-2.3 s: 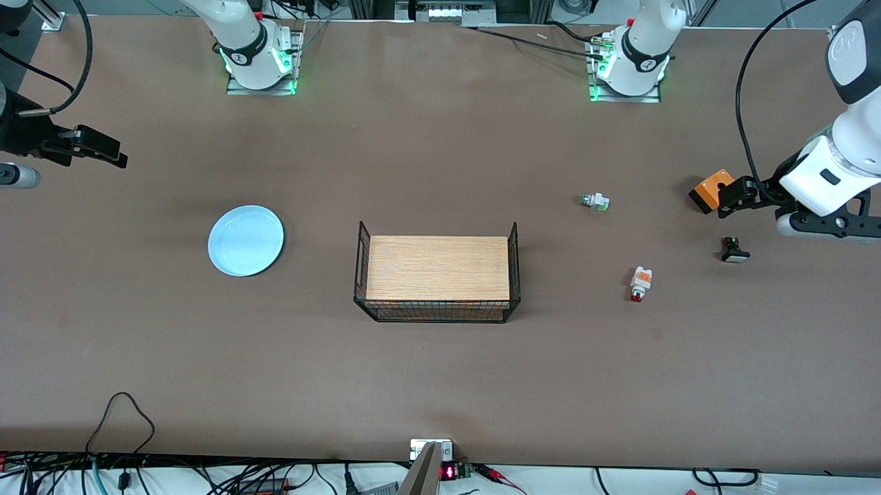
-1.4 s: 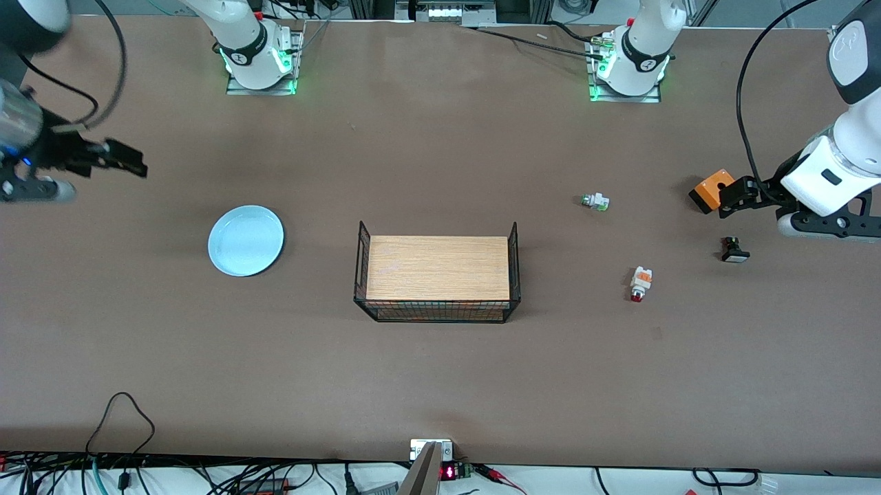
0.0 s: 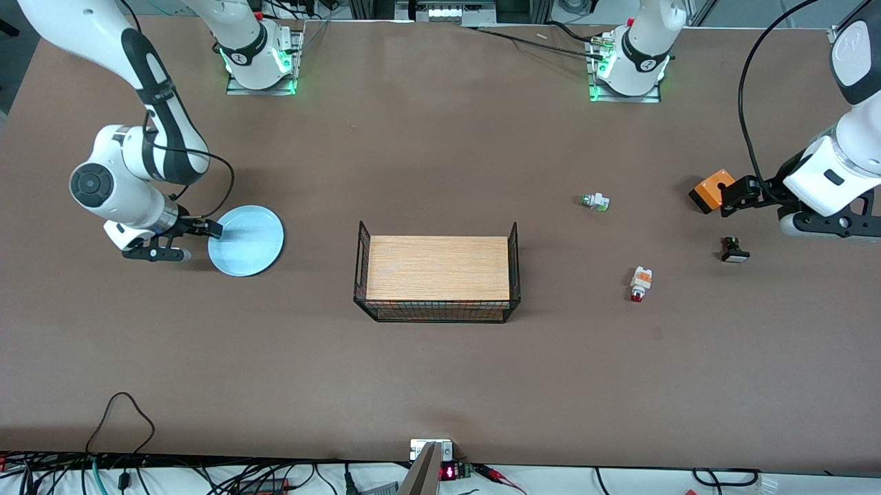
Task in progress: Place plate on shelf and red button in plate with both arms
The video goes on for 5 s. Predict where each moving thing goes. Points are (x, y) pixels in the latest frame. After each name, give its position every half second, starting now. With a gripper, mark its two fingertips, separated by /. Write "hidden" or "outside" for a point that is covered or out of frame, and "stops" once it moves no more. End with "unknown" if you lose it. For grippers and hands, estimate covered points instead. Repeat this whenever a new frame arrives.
light blue plate: (246, 241) (244, 241) (244, 241) (261, 229) (280, 218) (312, 216) (368, 233) (417, 247) (429, 252) (435, 256) (436, 257)
robot's right gripper: (180, 233)/(215, 235) (201, 237)/(214, 238) (206, 239)/(209, 239) (195, 232)/(196, 232) (206, 206)/(207, 206) (286, 185)/(287, 186) (375, 198)/(376, 199) (386, 216)/(387, 217) (396, 225)/(397, 226) (403, 231)/(404, 231) (407, 230)/(408, 231)

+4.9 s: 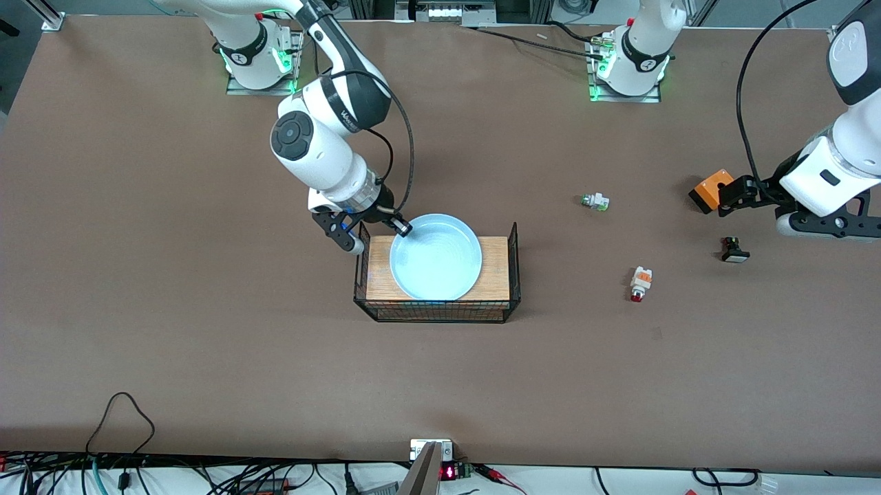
red button with white and orange body: (640, 283) (640, 283) (640, 283) (640, 283) (640, 283) (642, 282) (638, 274) (572, 255) (459, 247) (456, 252) (453, 258)
robot's left gripper: (722, 211)/(774, 215) (713, 212)/(763, 216) (680, 252)/(725, 260) (635, 281)/(672, 293) (623, 278)/(656, 290) (631, 281)/(647, 287) (641, 275)/(658, 282) (559, 242)/(577, 246) (437, 241)/(455, 241) (441, 260)/(459, 260) (436, 257)/(469, 258)
robot's right gripper: (406, 231)/(406, 232) (400, 228)/(411, 238) (317, 209)/(347, 230) (183, 219)/(228, 227) (97, 204)/(145, 206) (74, 181)/(127, 183) (77, 170)/(129, 171) (78, 170)/(130, 171) (77, 170)/(129, 171) (77, 169)/(129, 171) (71, 165)/(124, 166)

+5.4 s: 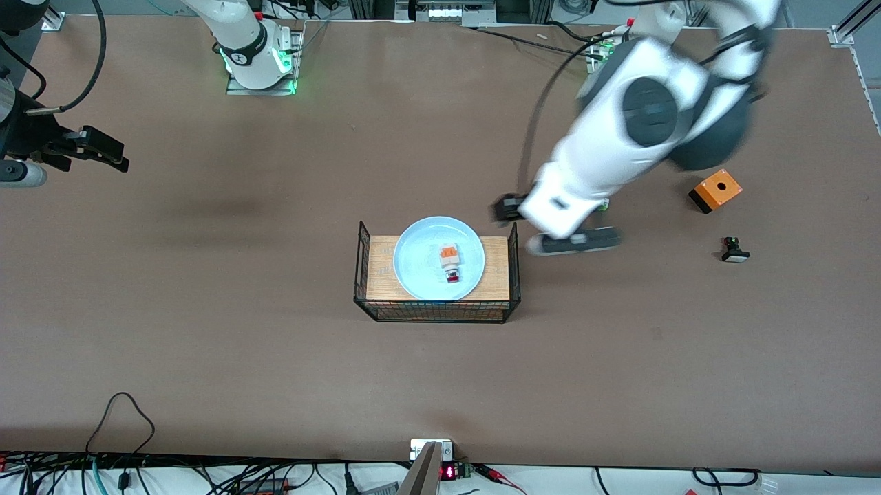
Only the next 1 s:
robot's left gripper: (499, 222)/(545, 218) (646, 207)/(702, 209) (744, 187)/(802, 192)

